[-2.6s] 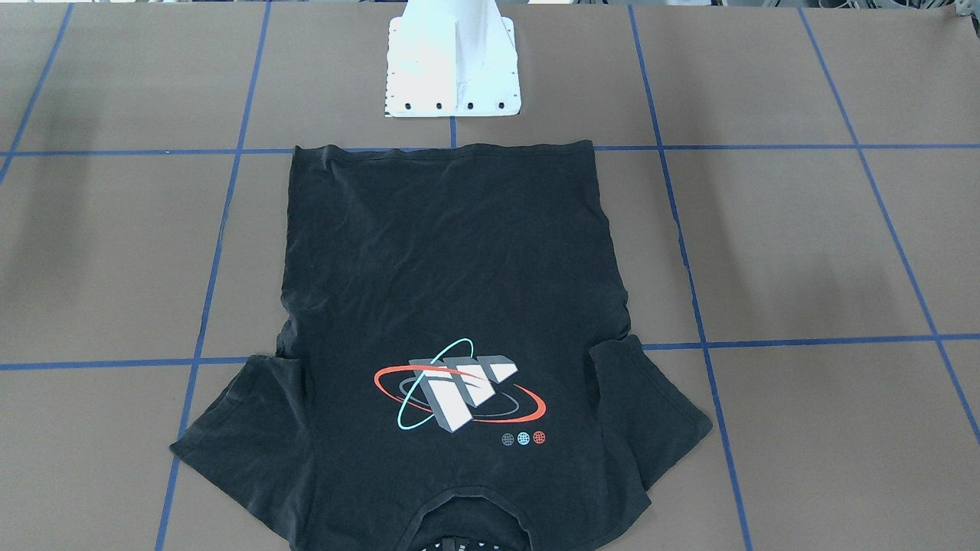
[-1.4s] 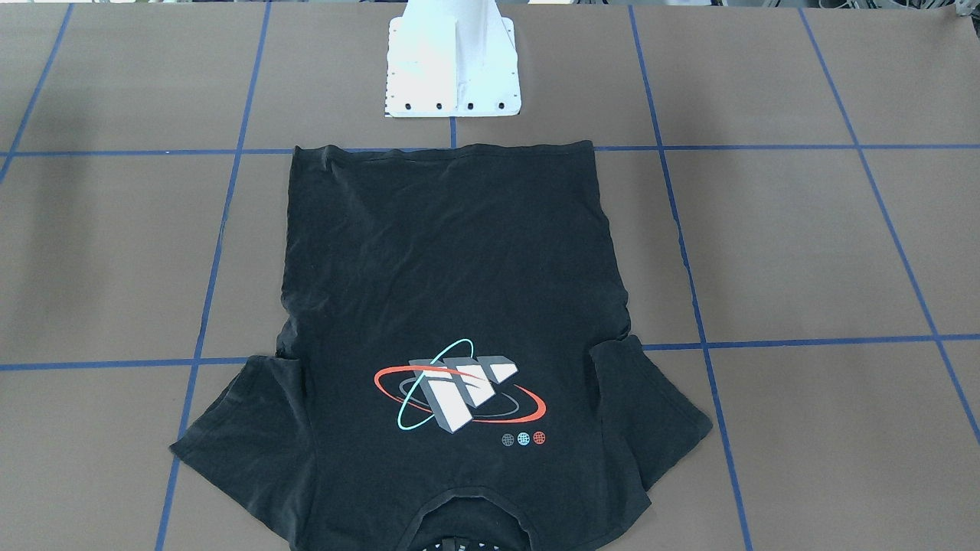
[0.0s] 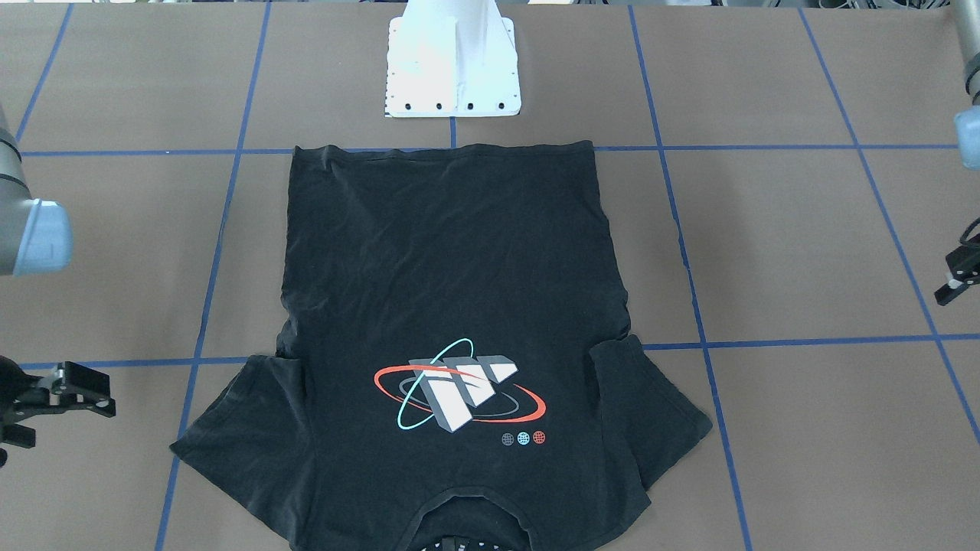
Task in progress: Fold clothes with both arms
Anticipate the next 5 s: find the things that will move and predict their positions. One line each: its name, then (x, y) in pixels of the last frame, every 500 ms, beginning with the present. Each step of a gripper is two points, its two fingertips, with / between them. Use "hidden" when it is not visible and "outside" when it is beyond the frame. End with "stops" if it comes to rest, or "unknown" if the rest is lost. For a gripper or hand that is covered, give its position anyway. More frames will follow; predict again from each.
robot's left gripper: outside/(943, 302) (960, 331)/(896, 301) (951, 331)/(888, 301) (950, 331)/(887, 302) (950, 331)/(887, 302) (950, 331)/(887, 302) (950, 331)/(888, 302) (950, 331)/(888, 302) (950, 331)/(887, 302) (948, 331)/(886, 302) (938, 332)/(877, 302)
robot's right gripper: (110, 408)/(36, 437) (189, 445)/(128, 470) (200, 445)/(149, 468) (202, 445)/(161, 463) (197, 450)/(176, 459) (194, 449)/(176, 457) (186, 455)/(186, 455) (233, 471)/(232, 472) (348, 462)/(347, 462) (397, 450)/(397, 450) (414, 449)/(399, 450)

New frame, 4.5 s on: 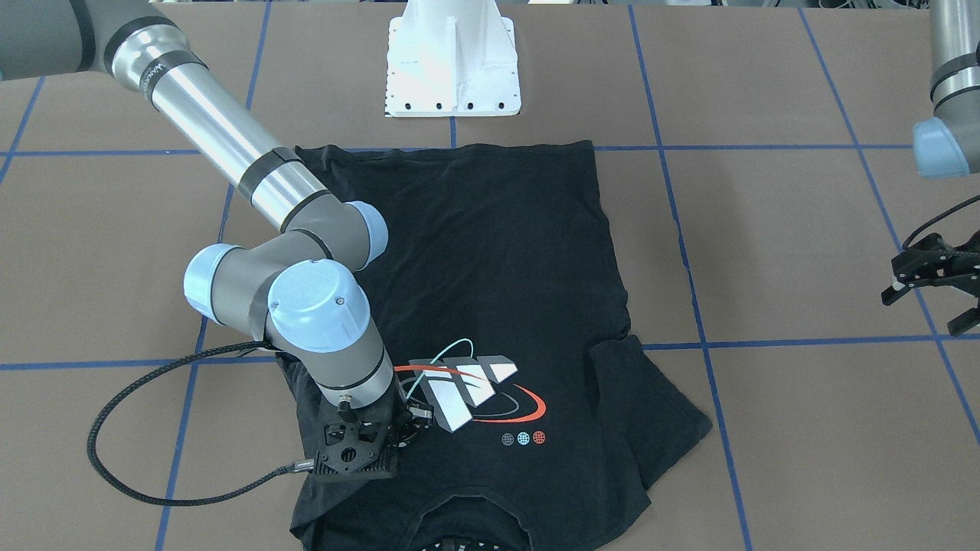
robot's left gripper: (948, 331)/(886, 302) (939, 331)/(877, 302) (904, 361)/(841, 339) (813, 399)/(754, 389) (760, 425)/(703, 416) (734, 437)/(699, 432) (720, 437)/(692, 433) (711, 436)/(696, 434) (715, 435)/(691, 431) (715, 434)/(693, 431) (703, 432)/(703, 432)
robot's right gripper: (397, 450)/(396, 450) (414, 449)/(399, 450) (435, 442)/(371, 446) (349, 432)/(280, 445) (243, 418)/(173, 439) (233, 416)/(163, 437) stops

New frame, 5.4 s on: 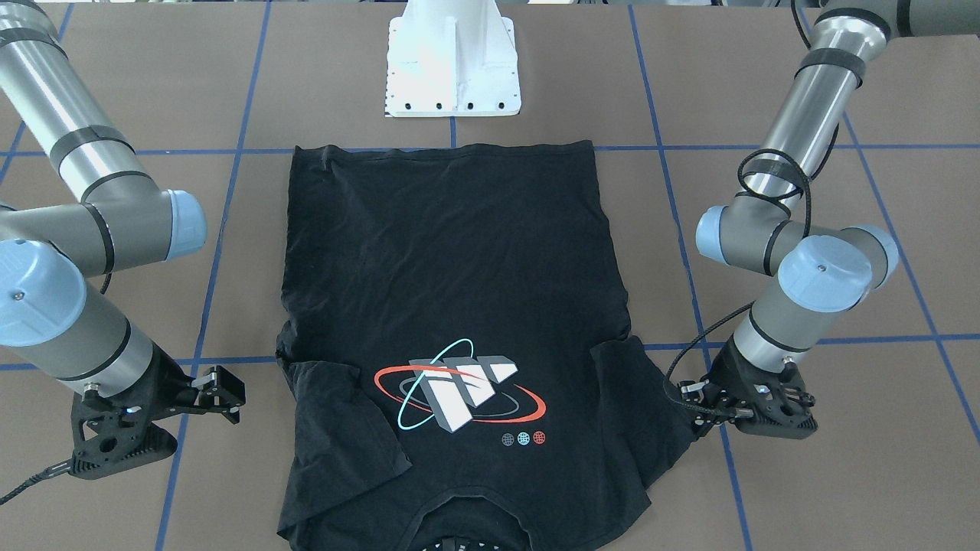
robot's left gripper: (696, 432)/(696, 432) (628, 435)/(628, 435) (549, 422)/(548, 422) (546, 422)/(528, 426) (575, 379)/(517, 380) (617, 276)/(565, 268) (613, 197)/(567, 188) (602, 150)/(560, 144) (600, 145)/(560, 140) (599, 148)/(562, 144) (590, 149)/(568, 146)
robot's right gripper: (235, 417)/(165, 438) (237, 418)/(167, 439) (236, 418)/(166, 439) (237, 417)/(167, 438) (257, 396)/(189, 414) (285, 279)/(227, 293) (289, 175)/(237, 185) (296, 132)/(245, 141) stops

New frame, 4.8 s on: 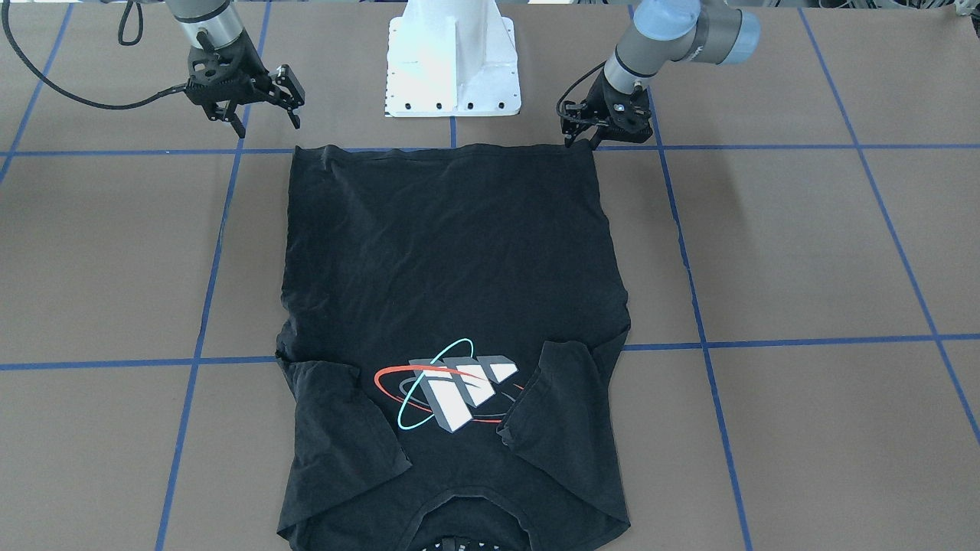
black printed T-shirt: (452, 354) (452, 354) (452, 354) (452, 354) (452, 354) (452, 354) (452, 354) (452, 352) (452, 345) (452, 338) (452, 324)
robot's left gripper: (591, 149)/(565, 146) (590, 149)/(570, 147) (581, 147)/(580, 147) (578, 145)/(578, 145) (577, 141)/(576, 141) (576, 140)/(575, 140) (576, 140)/(575, 140) (576, 140)/(575, 140) (576, 140)/(575, 140) (574, 135)/(574, 135) (579, 91)/(578, 91)
robot's right gripper: (297, 128)/(246, 137) (297, 128)/(246, 137) (297, 128)/(247, 137) (305, 132)/(256, 138) (309, 137)/(266, 141) (308, 140)/(274, 144) (308, 145)/(281, 148) (312, 155)/(287, 158) (302, 159)/(295, 160) (300, 153)/(299, 153) (301, 101)/(300, 101)

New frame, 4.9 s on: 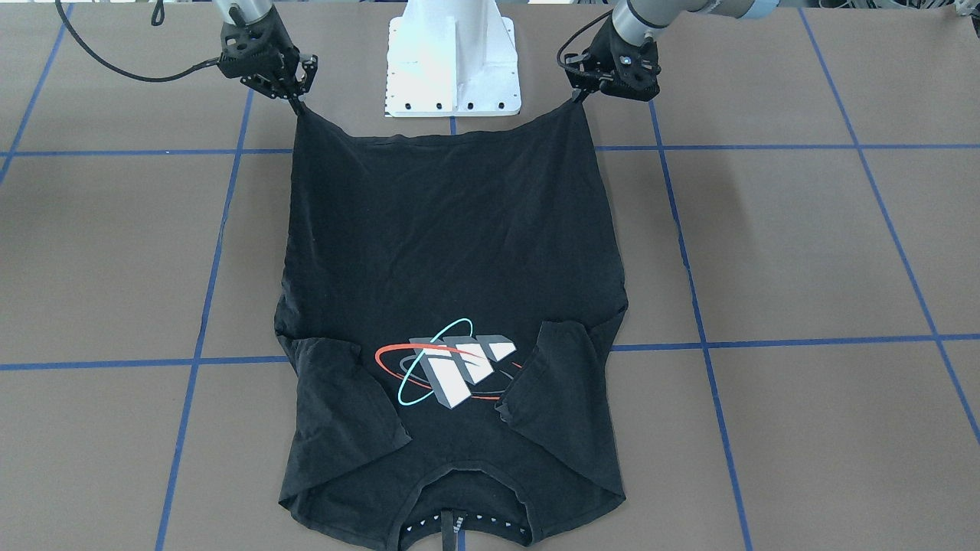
black printed T-shirt: (452, 332) (451, 292) (450, 276) (450, 303) (450, 330) (450, 343) (450, 347) (450, 352) (452, 355) stops
robot's left gripper: (576, 102)/(575, 102) (594, 44)/(593, 44) (598, 81)/(597, 80) (607, 165)/(607, 165) (633, 217)/(632, 217) (638, 293)/(637, 293) (631, 373)/(631, 373) (642, 394)/(642, 394) (647, 400)/(646, 400) (656, 407)/(655, 407) (678, 402)/(635, 398)
robot's right gripper: (303, 114)/(301, 114) (299, 58)/(298, 58) (290, 74)/(289, 75) (285, 153)/(283, 153) (273, 201)/(271, 201) (266, 277)/(264, 277) (272, 356)/(270, 356) (264, 391)/(262, 390) (250, 398)/(248, 398) (243, 400)/(242, 400) (254, 401)/(226, 399)

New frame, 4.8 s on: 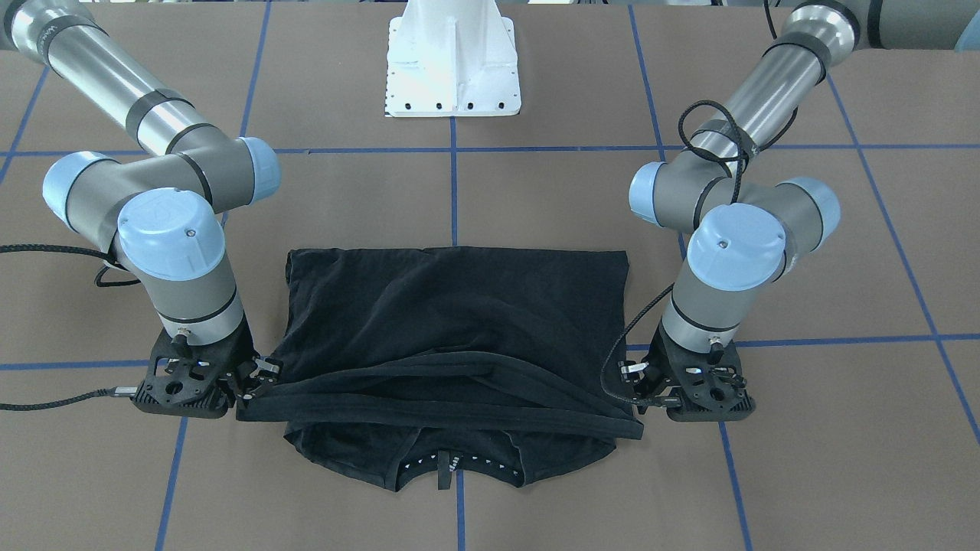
black printed T-shirt: (455, 360) (455, 360) (455, 360) (455, 360) (455, 360) (455, 360) (469, 353) (487, 345) (554, 339) (596, 362) (639, 384)
robot's left gripper: (665, 408)/(645, 408) (703, 374)/(642, 363) (696, 314)/(642, 298) (650, 277)/(604, 260) (639, 269)/(597, 254) (630, 267)/(598, 256) (611, 262)/(610, 262) (640, 251)/(639, 250) (733, 291)/(731, 290) (794, 392)/(792, 392) (852, 464)/(848, 463)
robot's right gripper: (244, 402)/(237, 402) (269, 387)/(214, 387) (276, 359)/(209, 362) (279, 353)/(213, 357) (280, 352)/(214, 356) (280, 350)/(213, 355) (279, 350)/(213, 355) (286, 346)/(220, 351) (296, 341)/(231, 347) (303, 339)/(238, 345) (311, 334)/(246, 341)

